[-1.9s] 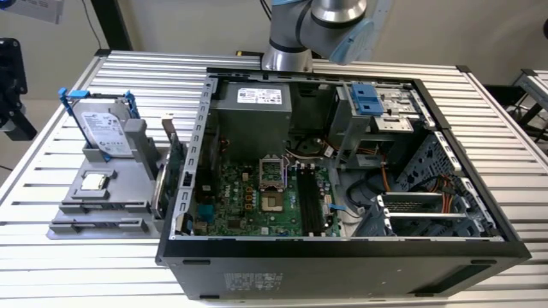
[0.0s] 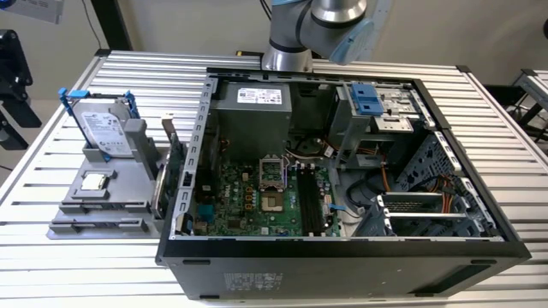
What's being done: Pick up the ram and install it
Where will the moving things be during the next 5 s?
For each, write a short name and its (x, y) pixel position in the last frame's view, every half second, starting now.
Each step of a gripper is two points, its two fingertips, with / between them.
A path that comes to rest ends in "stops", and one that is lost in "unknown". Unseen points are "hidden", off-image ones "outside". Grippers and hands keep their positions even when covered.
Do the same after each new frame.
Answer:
gripper: (34, 103)/outside (36, 104)/(1, 158) (39, 106)/(5, 160) (43, 108)/(10, 161) (46, 110)/(15, 163) (48, 112)/(17, 165) (49, 113)/(18, 166) (51, 117)/(21, 169) (53, 120)/(25, 172) (55, 122)/(27, 174) (56, 127)/(27, 178)

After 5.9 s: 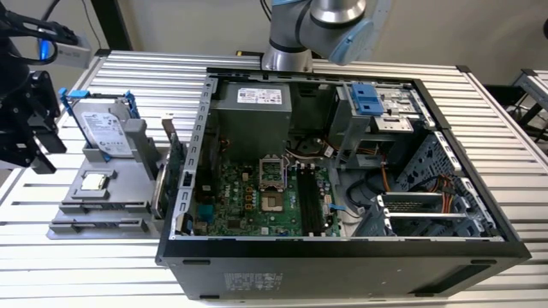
gripper: (60, 131)/(32, 182) (62, 129)/(36, 180) (63, 130)/(37, 182) (64, 134)/(39, 185) (65, 138)/(40, 189) (68, 142)/(43, 193) (70, 146)/(47, 197) (73, 150)/(50, 201) (76, 154)/(53, 204) (78, 157)/(56, 208) (79, 162)/(57, 212)

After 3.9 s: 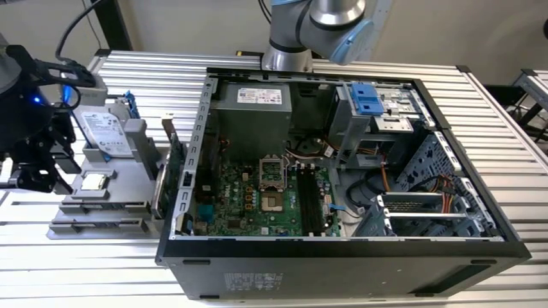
gripper: (75, 153)/(53, 204) (77, 157)/(56, 207) (78, 161)/(57, 211) (79, 166)/(58, 217) (80, 170)/(58, 221) (82, 172)/(60, 223) (85, 175)/(63, 226) (86, 178)/(66, 228) (88, 181)/(68, 231) (90, 184)/(71, 234) (93, 187)/(73, 236)

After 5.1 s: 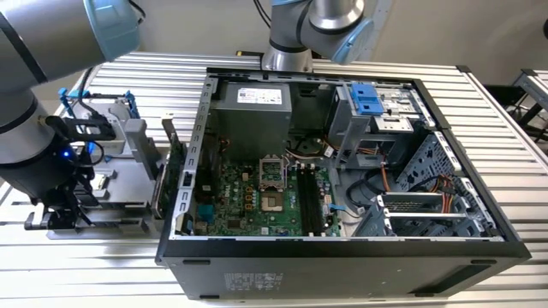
gripper: (93, 187)/(74, 237) (95, 190)/(77, 239) (97, 193)/(79, 241) (97, 194)/(80, 243) (97, 195)/(79, 244) (97, 197)/(79, 245) (97, 197)/(79, 246) (97, 197)/(79, 246) (97, 197)/(79, 246) (96, 197)/(80, 246) (92, 224)/(92, 224)

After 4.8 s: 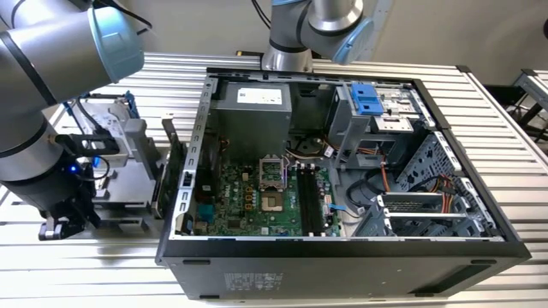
RAM stick: (97, 225) (97, 224) (97, 223) (97, 223) (97, 223) (95, 220) (93, 218) (91, 215) (90, 212) (88, 210) (87, 208)
gripper: (92, 224)/(92, 224) (92, 224)/(92, 224) (92, 224)/(92, 224) (92, 224)/(92, 224) (91, 223)/(91, 223) (89, 221)/(89, 221) (87, 218)/(87, 218) (85, 216)/(85, 216) (84, 214)/(84, 214) (82, 213)/(82, 213) (80, 211)/(80, 211)

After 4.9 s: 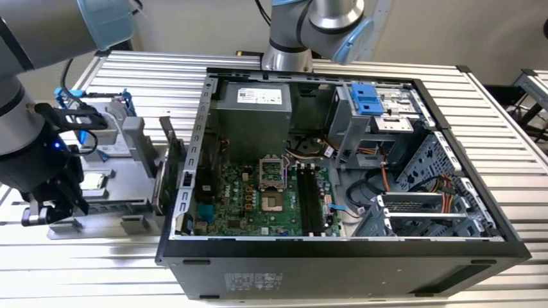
RAM stick: (87, 209) (86, 207) (84, 206) (83, 204) (82, 202) (81, 201) (80, 199) (78, 198) stops
gripper: (81, 211)/(81, 211) (79, 210)/(79, 210) (78, 208)/(78, 208) (76, 206)/(76, 206) (75, 205)/(75, 205) (73, 203)/(73, 203) (72, 202)/(72, 202) (71, 200)/(71, 200) stops

